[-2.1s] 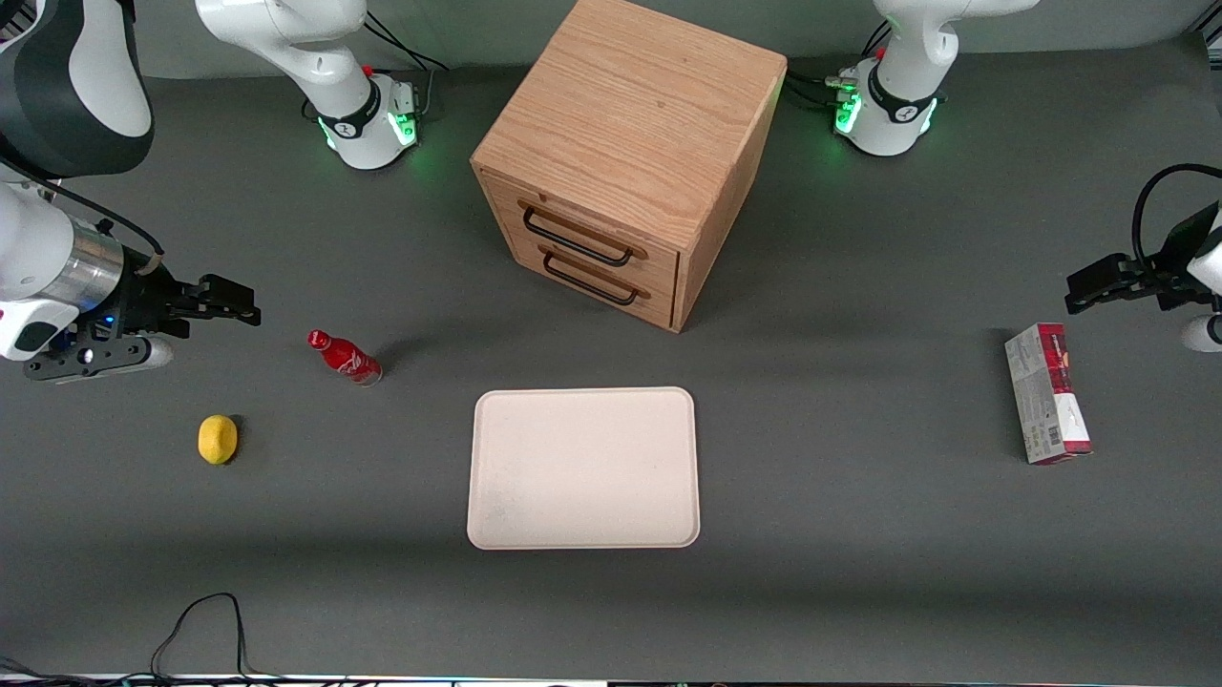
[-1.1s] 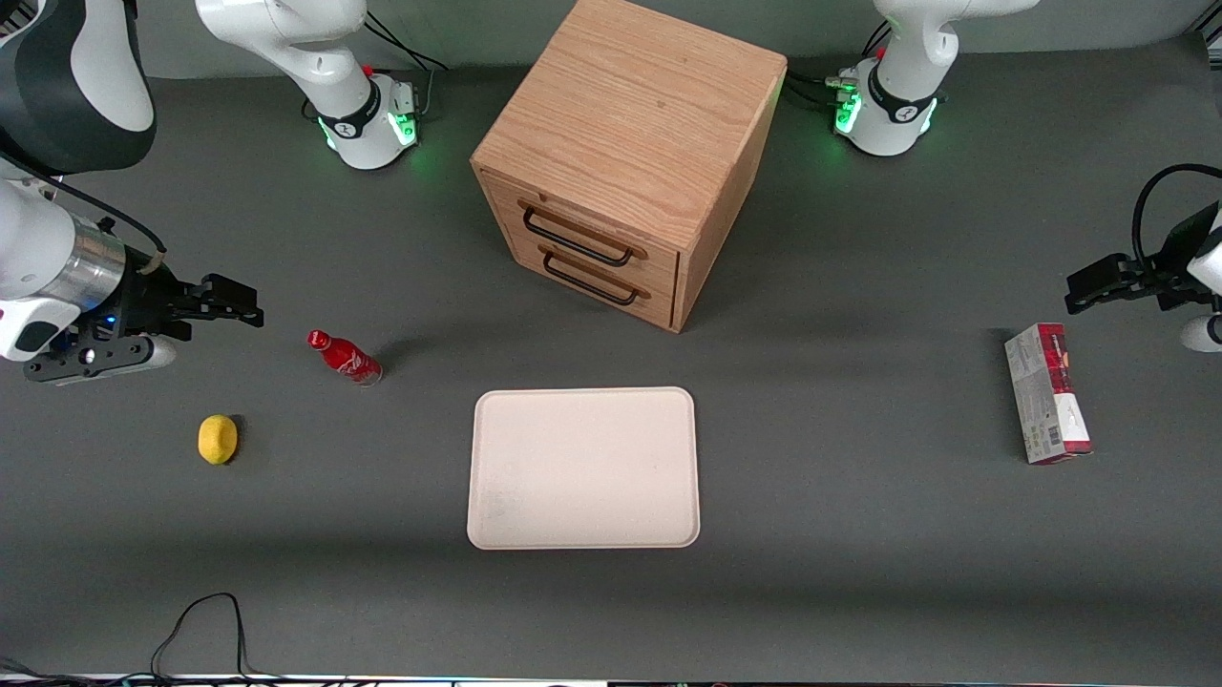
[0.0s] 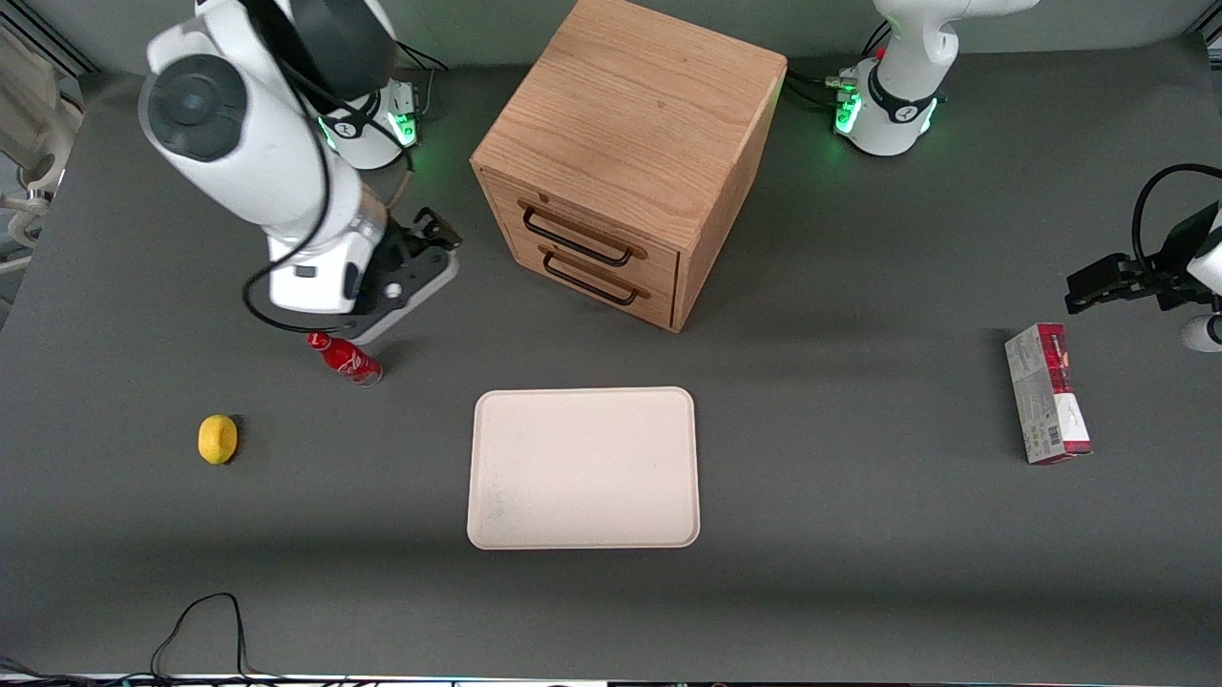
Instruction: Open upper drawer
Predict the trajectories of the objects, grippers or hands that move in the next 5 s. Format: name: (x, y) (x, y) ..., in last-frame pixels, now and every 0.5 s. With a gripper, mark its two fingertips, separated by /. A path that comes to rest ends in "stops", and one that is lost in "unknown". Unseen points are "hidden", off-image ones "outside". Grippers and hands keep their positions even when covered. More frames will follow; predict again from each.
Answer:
gripper: (390, 313)/(448, 268) (454, 308)/(503, 261) (478, 293)/(521, 241) (512, 278)/(544, 223) (531, 282)/(558, 228) (538, 289)/(565, 235) stops

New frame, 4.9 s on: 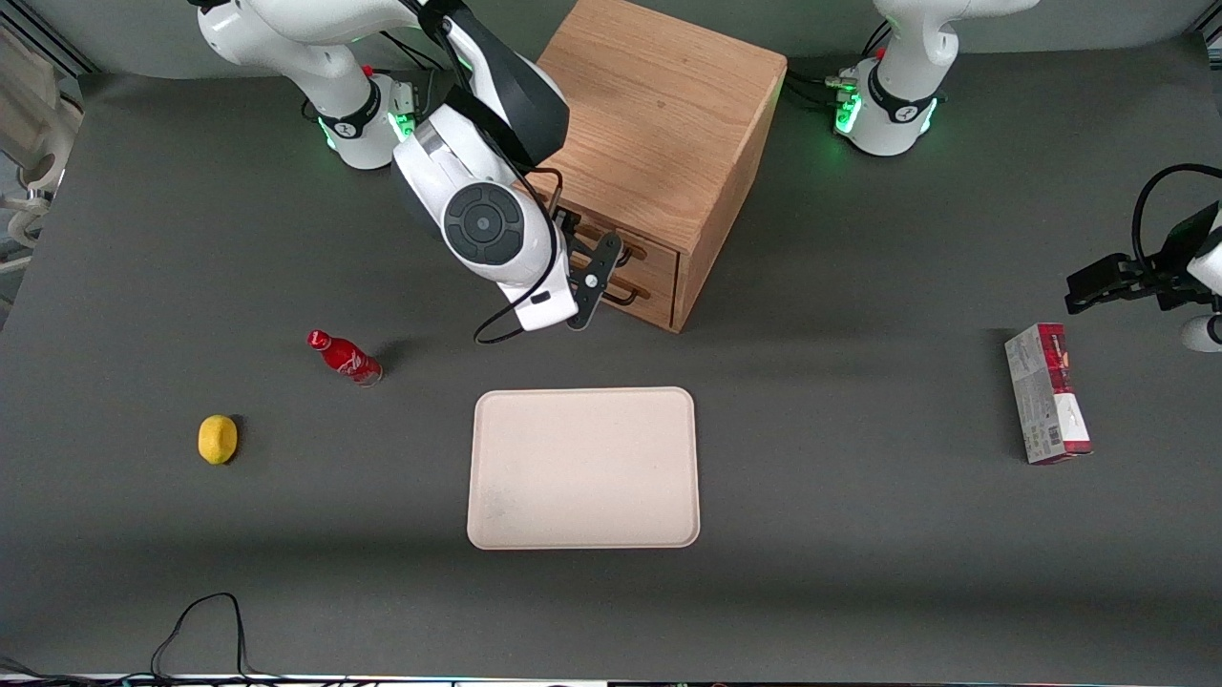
upper wooden drawer: (615, 158) (615, 158) (615, 158) (611, 164) (607, 174) (602, 183) (600, 188) (597, 194) (591, 207) (587, 214) (583, 221)
gripper: (544, 295)/(569, 240) (546, 296)/(570, 241) (550, 299)/(573, 244) (557, 317)/(580, 263) (552, 322)/(575, 268) (541, 331)/(566, 278) (538, 334)/(564, 279) (534, 337)/(560, 282) (517, 350)/(544, 296) (518, 360)/(545, 306) (517, 367)/(544, 313)

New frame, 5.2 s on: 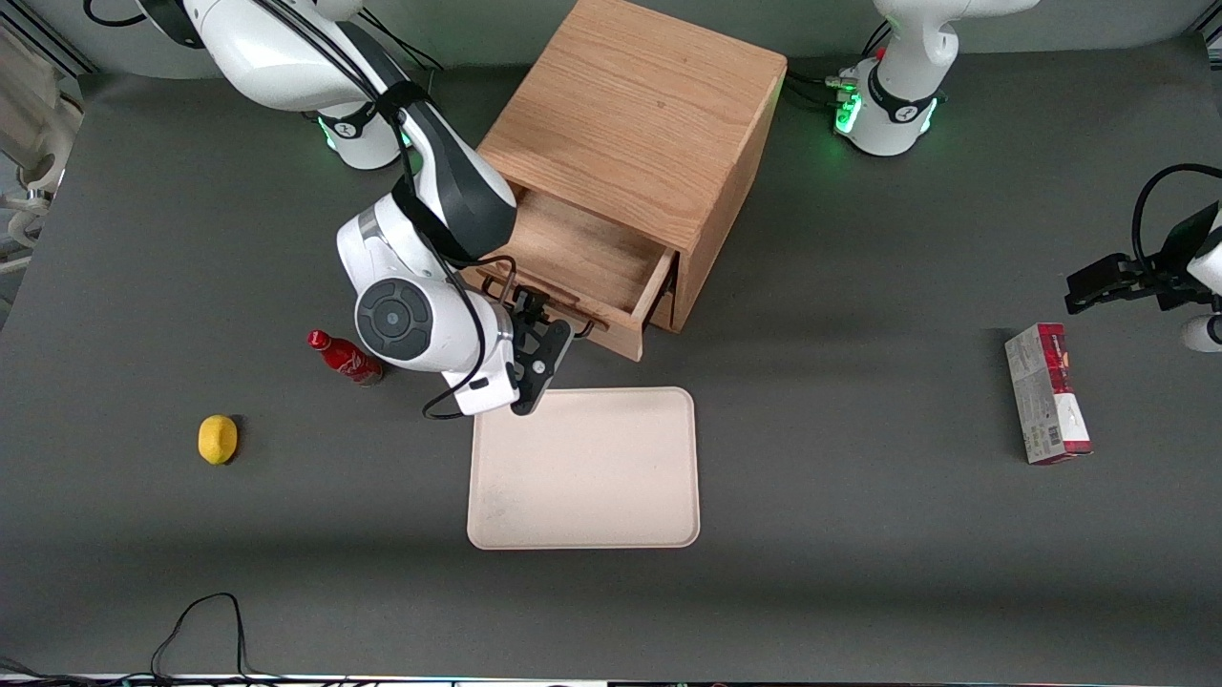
upper wooden drawer: (582, 223) (576, 235) (571, 244) (567, 253) (563, 260) (560, 267) (556, 274) (552, 281) (548, 290) (544, 296) (540, 304)
gripper: (514, 371)/(542, 317) (506, 384)/(535, 330) (500, 393)/(530, 340) (494, 402)/(525, 349) (489, 410)/(521, 357) (483, 418)/(515, 366) (478, 424)/(511, 372) (475, 431)/(508, 380) (466, 438)/(500, 388) (457, 443)/(493, 393) (447, 450)/(483, 401)

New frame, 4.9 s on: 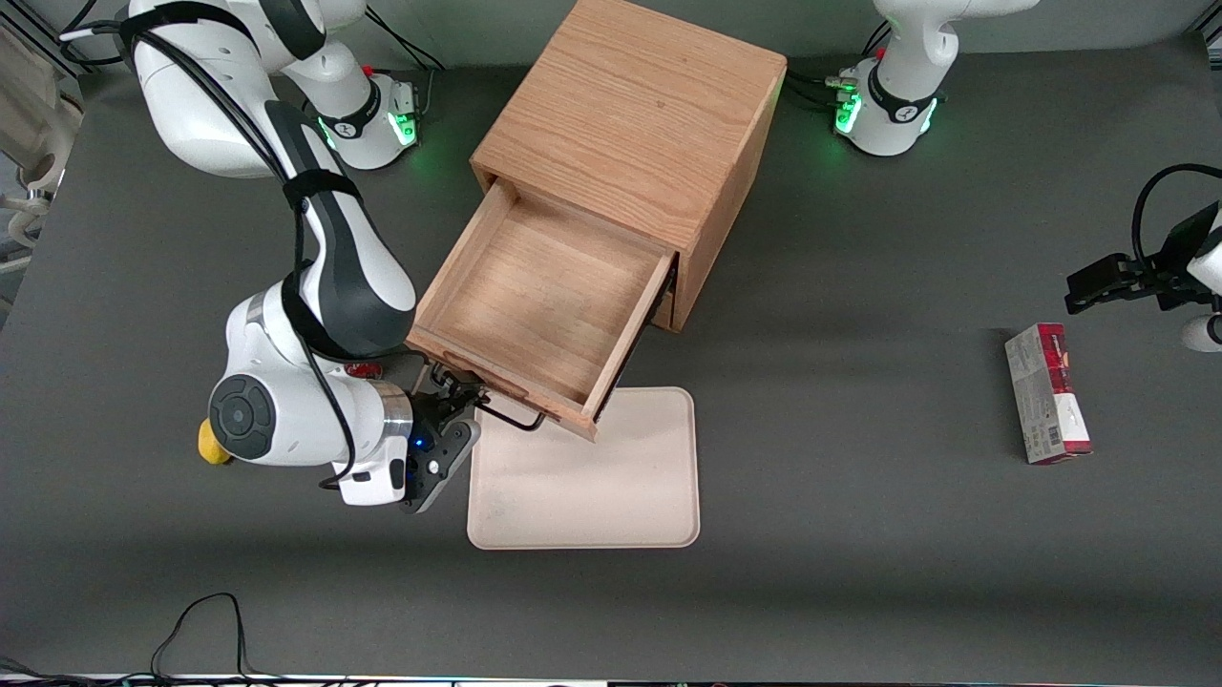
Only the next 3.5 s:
gripper: (448, 449)/(484, 400) (445, 453)/(481, 404) (445, 450)/(481, 400) (436, 439)/(471, 386) (325, 405)/(374, 354) (256, 340)/(319, 310) (225, 325)/(291, 311) (169, 300)/(237, 289)

